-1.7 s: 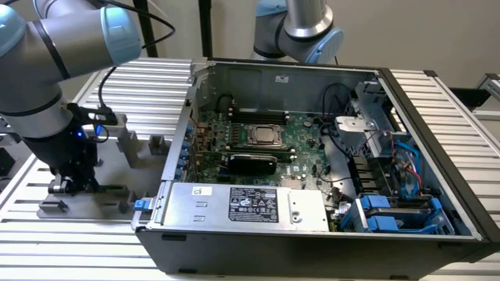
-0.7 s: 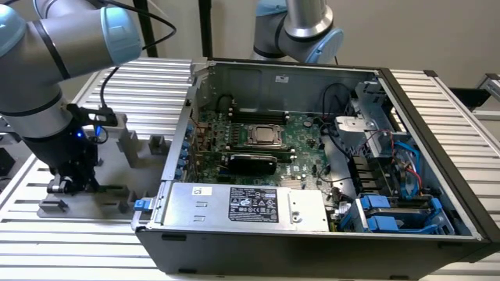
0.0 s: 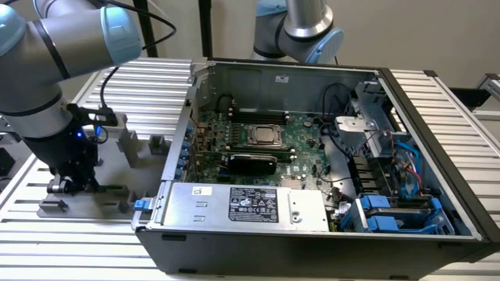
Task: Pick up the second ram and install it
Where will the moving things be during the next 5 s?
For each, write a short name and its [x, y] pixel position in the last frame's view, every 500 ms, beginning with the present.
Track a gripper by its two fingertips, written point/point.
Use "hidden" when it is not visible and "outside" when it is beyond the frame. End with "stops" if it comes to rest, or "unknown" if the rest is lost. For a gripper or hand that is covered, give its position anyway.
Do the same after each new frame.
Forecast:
green RAM stick: [89, 188] [87, 186] [84, 182] [80, 176] [76, 169] [71, 162] [66, 154] [64, 144] [62, 135] [63, 127] [74, 119]
gripper: [94, 190]/[94, 190] [92, 188]/[92, 188] [90, 184]/[90, 184] [85, 177]/[85, 177] [80, 170]/[80, 170] [74, 163]/[74, 163] [70, 154]/[70, 154] [66, 145]/[66, 145] [64, 136]/[64, 136] [70, 128]/[70, 128] [82, 120]/[82, 120]

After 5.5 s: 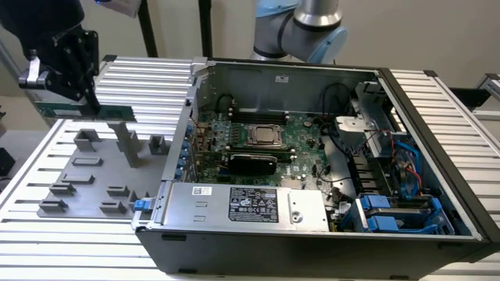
green RAM stick: [86, 112] [99, 105] [113, 100] [130, 97] [145, 96] [162, 95] [176, 94] [188, 93] [201, 92] [213, 91] [225, 91]
gripper: [93, 113]/[93, 113] [107, 106]/[107, 106] [121, 101]/[121, 101] [137, 98]/[137, 98] [154, 97]/[154, 97] [170, 96]/[170, 96] [186, 94]/[186, 94] [199, 93]/[199, 93] [207, 93]/[207, 93] [219, 93]/[219, 93] [231, 92]/[231, 92]

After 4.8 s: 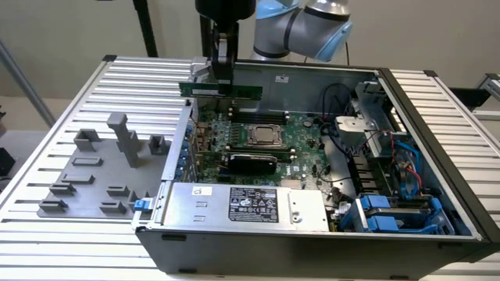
green RAM stick: [220, 91] [232, 91] [241, 91] [250, 91] [257, 91] [262, 94] [266, 97] [269, 99] stops
gripper: [227, 93]/[227, 93] [237, 92]/[237, 92] [247, 92]/[247, 92] [256, 92]/[256, 92] [262, 92]/[262, 92] [266, 95]/[266, 95] [270, 98]/[270, 98] stops

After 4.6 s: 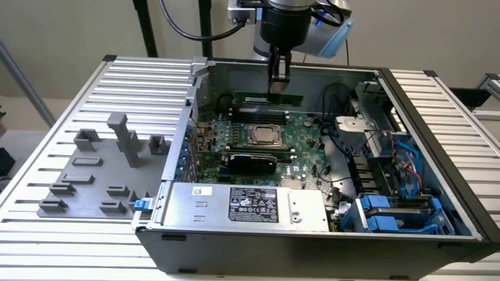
green RAM stick: [269, 99] [268, 103] [267, 108] [266, 112] [265, 116] [264, 120] [263, 124] [263, 127] [262, 130] [262, 133] [261, 136]
gripper: [272, 100]/[272, 100] [272, 102]/[272, 102] [271, 106]/[271, 106] [270, 112]/[270, 112] [269, 117]/[269, 117] [268, 121]/[268, 121] [267, 125]/[267, 125] [266, 128]/[266, 128] [265, 131]/[265, 131] [265, 134]/[265, 134] [265, 137]/[265, 137]

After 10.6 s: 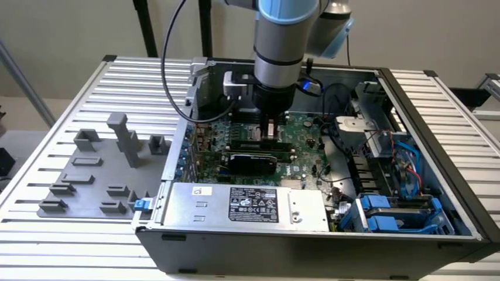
gripper: [265, 146]/[265, 146] [265, 147]/[265, 147] [264, 147]/[264, 147] [264, 147]/[264, 147] [264, 147]/[264, 147] [264, 147]/[264, 147] [264, 147]/[264, 147] [264, 129]/[265, 159] [265, 124]/[266, 154] [264, 140]/[264, 140] [264, 140]/[264, 140]

